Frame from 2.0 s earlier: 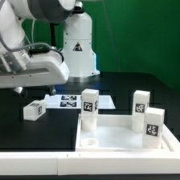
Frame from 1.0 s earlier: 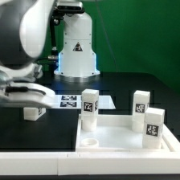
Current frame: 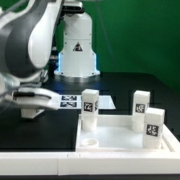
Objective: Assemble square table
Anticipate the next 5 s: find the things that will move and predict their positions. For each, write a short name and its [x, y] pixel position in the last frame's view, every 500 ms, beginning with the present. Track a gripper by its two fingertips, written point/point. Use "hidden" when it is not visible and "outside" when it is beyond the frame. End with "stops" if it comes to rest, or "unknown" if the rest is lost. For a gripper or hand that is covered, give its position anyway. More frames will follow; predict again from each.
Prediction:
white table leg: [33, 108] [28, 88] [36, 86] [43, 83] [54, 86] [69, 96] [83, 107] [89, 114] [90, 117] [89, 118] [91, 117]
gripper: [27, 104]/[37, 104] [22, 87]/[33, 86] [39, 80]/[53, 77] [33, 82]/[48, 81] [40, 77]/[56, 78] [78, 89]/[94, 89] [85, 98]/[101, 98] [80, 109]/[96, 109] [86, 111]/[102, 112] [82, 112]/[98, 113] [85, 110]/[101, 111]

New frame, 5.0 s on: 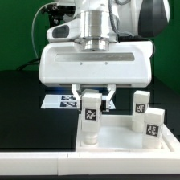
white table leg: [91, 117] [90, 122] [91, 124] [92, 124] [92, 124] [93, 125] [93, 125] [96, 126] [96, 126] [96, 126] [93, 126]
gripper: [85, 110]/[101, 111] [84, 116]/[99, 117] [85, 118]/[100, 119] [81, 116]/[117, 115] [76, 119]/[112, 118] [87, 119]/[102, 119] [92, 119]/[101, 123] [93, 118]/[103, 126] [81, 118]/[109, 123] [74, 117]/[111, 116] [84, 117]/[100, 117]

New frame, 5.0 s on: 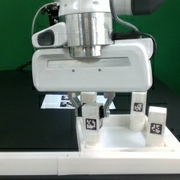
white table leg: [93, 126] [93, 127] [95, 127] [96, 128] [95, 128] [94, 128] stops
gripper: [84, 117]/[100, 117] [91, 117]/[97, 121] [91, 115]/[100, 122] [84, 117]/[115, 121] [81, 119]/[111, 118] [86, 119]/[102, 119] [93, 117]/[97, 122] [94, 116]/[97, 124] [86, 114]/[112, 120] [81, 117]/[116, 118] [89, 117]/[103, 119]

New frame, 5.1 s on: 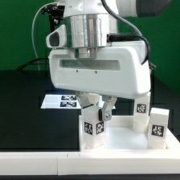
gripper: [90, 117]/[102, 119] [99, 117]/[101, 121] [91, 116]/[110, 121] [80, 116]/[117, 118] [76, 120]/[113, 118] [87, 119]/[104, 119] [92, 118]/[101, 121] [96, 117]/[99, 122] [83, 116]/[109, 122] [80, 118]/[117, 119] [86, 118]/[110, 118]

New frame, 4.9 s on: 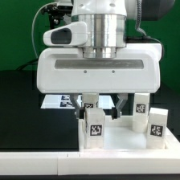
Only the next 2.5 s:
gripper: [82, 118]/[114, 118] [90, 118]/[105, 120] [91, 117]/[101, 120] [98, 114]/[96, 118] [97, 116]/[92, 120] [102, 93]/[93, 98]

